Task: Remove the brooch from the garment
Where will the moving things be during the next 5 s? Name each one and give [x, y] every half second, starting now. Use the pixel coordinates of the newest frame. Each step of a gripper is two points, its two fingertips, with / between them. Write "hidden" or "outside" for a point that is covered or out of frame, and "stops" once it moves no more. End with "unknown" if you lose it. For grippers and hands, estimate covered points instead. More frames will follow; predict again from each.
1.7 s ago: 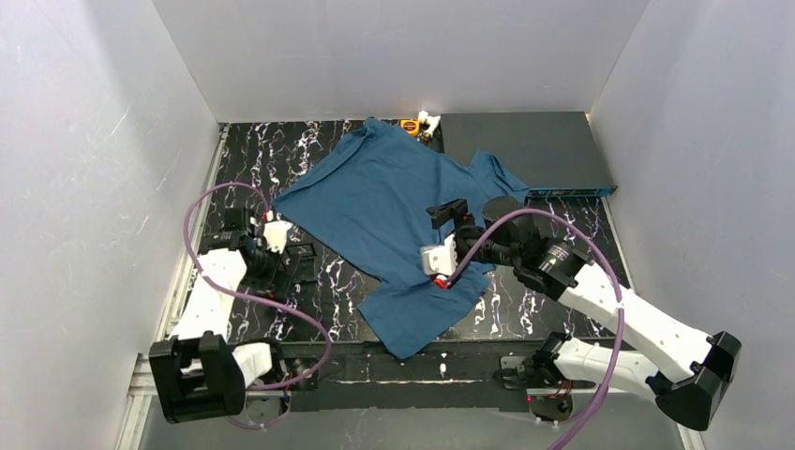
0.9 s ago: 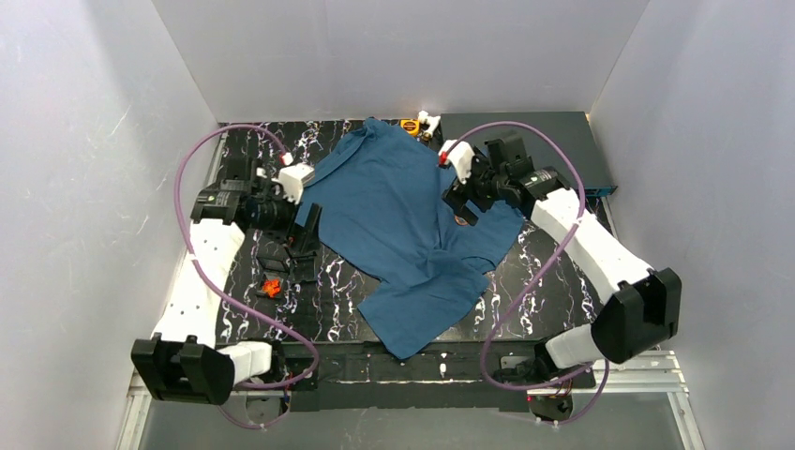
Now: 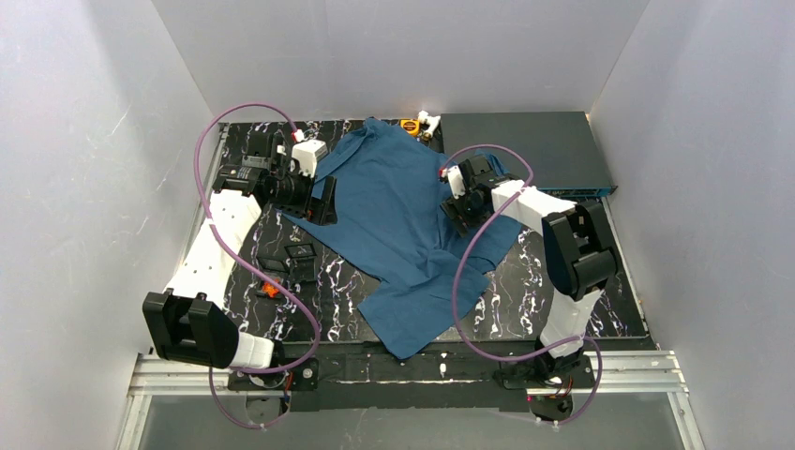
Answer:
robot's right gripper: [460, 234]/[479, 220] [451, 224]/[470, 212] [450, 222]/[469, 211] [451, 217]/[469, 209] [455, 218]/[467, 211] [456, 208]/[460, 206] [457, 221]/[466, 213] [453, 222]/[465, 211] [453, 216]/[465, 205] [458, 206]/[465, 200] [466, 202]/[471, 197]

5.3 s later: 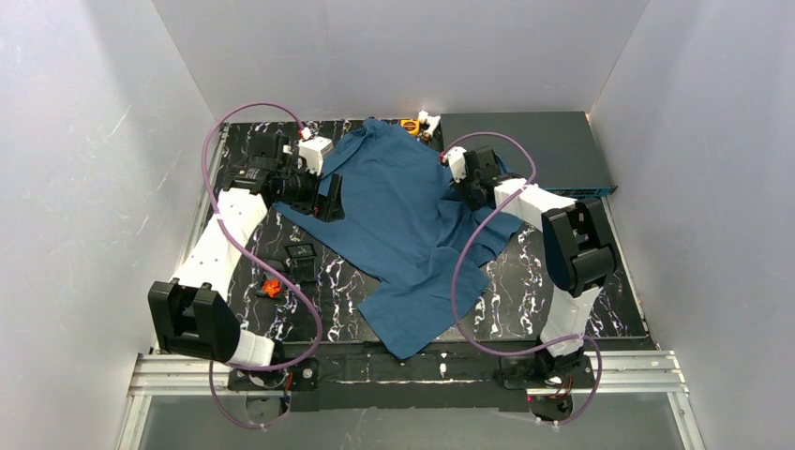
blue garment: [404, 227] [404, 227] [403, 228] [399, 231] [390, 236] stops
small round brooch: hidden hidden [455, 192] [443, 206] [432, 218] [431, 220] [432, 228] [432, 231] [431, 231] [434, 229] [439, 223]
robot's left gripper: [315, 203]/[344, 215] [318, 202]/[346, 214] [348, 203]/[368, 218] [399, 220]/[407, 232] [423, 216]/[427, 232] [431, 218]/[434, 232] [429, 230]/[430, 232] [428, 236]/[428, 238] [428, 238]/[428, 239] [422, 227]/[426, 244] [408, 216]/[423, 230]
robot's right gripper: [470, 202]/[472, 200] [467, 200]/[467, 200] [455, 193]/[455, 193] [449, 210]/[449, 210] [440, 218]/[440, 218] [435, 222]/[435, 222] [434, 226]/[434, 225] [438, 233]/[439, 229] [435, 233]/[436, 230] [436, 232]/[436, 232] [447, 230]/[447, 230]

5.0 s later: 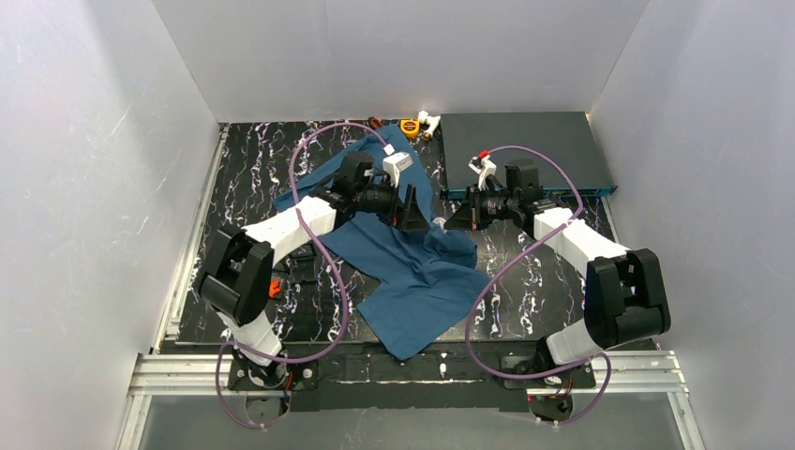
robot's left gripper: [414, 218]/[430, 227] [426, 219]/[441, 226] [429, 219]/[440, 223] [433, 223]/[441, 226] [436, 225]/[441, 226] [438, 223]/[441, 224] [438, 221]/[444, 222] [440, 220]/[444, 221] [440, 221]/[444, 222] [440, 222]/[442, 224] [430, 214]/[440, 218]

